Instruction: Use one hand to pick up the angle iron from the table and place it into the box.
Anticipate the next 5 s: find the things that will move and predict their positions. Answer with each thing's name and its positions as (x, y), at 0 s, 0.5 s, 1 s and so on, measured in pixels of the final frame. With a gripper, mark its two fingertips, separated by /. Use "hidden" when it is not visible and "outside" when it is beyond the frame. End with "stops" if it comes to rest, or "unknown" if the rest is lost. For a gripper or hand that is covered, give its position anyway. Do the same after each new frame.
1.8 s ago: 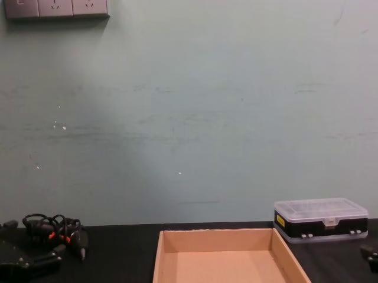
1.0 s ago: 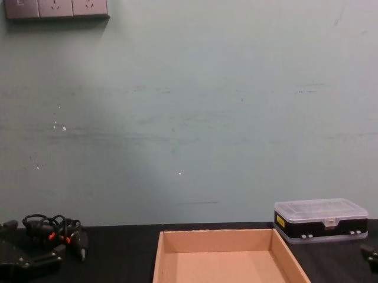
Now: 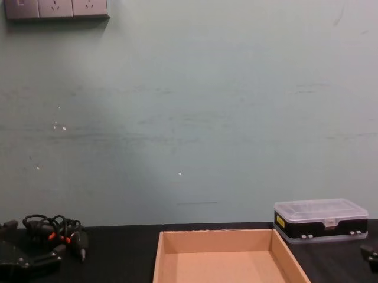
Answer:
robot's right gripper: (366, 252)/outside (375, 241)/outside outside outside outside outside outside outside outside outside outside

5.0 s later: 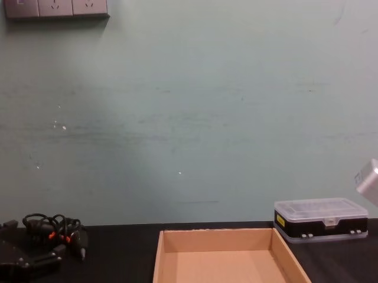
gray angle iron: hidden hidden hidden hidden (266, 255) (263, 261) (259, 269) (255, 278) stops
robot's right gripper: outside outside outside (274, 232)/(286, 218) (252, 247)/(264, 234) (242, 263)/(253, 250) (238, 270)/(250, 256) (237, 262)/(262, 238) (258, 229)/(288, 207) (271, 223)/(299, 196) outside/(282, 254)

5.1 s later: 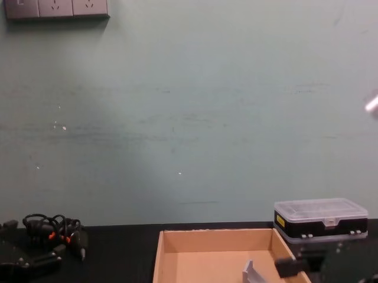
gray angle iron: hidden hidden hidden hidden hidden hidden hidden hidden (219, 250) (214, 243) (204, 259)
robot's right gripper: outside/(279, 270) outside outside outside outside outside outside outside (221, 252)/(234, 234) (212, 252)/(225, 236) (199, 269)/(212, 253)

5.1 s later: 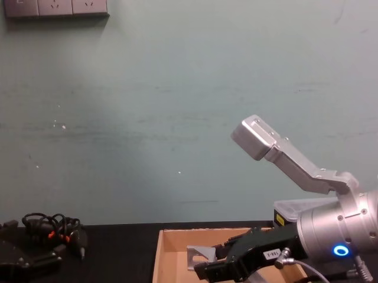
gray angle iron: (202, 262) (210, 280) stops
robot's right gripper: (199, 272)/(212, 256) (199, 279)/(214, 259) (205, 264)/(232, 235) (222, 240)/(251, 214) (231, 225)/(260, 197) (238, 254)/(268, 218) outside outside outside outside outside

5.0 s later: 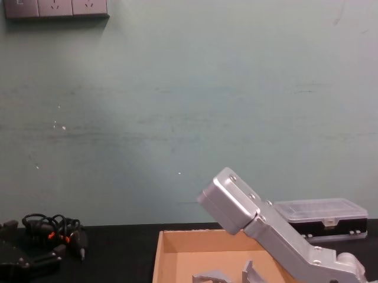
gray angle iron: hidden hidden hidden hidden hidden (194, 236) (259, 200) (278, 221) (258, 239) (257, 248) (258, 265)
robot's right gripper: outside outside outside outside outside (190, 250)/(194, 245) (273, 197)/(277, 194) (289, 217)/(293, 214) (267, 236)/(271, 233) (266, 244)/(270, 242) (262, 252)/(267, 247)

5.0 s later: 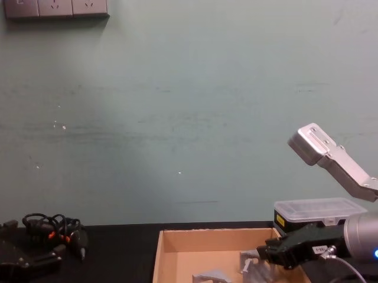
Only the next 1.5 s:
robot's right gripper: (262, 252)/(267, 247) (257, 238)/(277, 222) (265, 210)/(299, 189) (296, 208)/(333, 177)

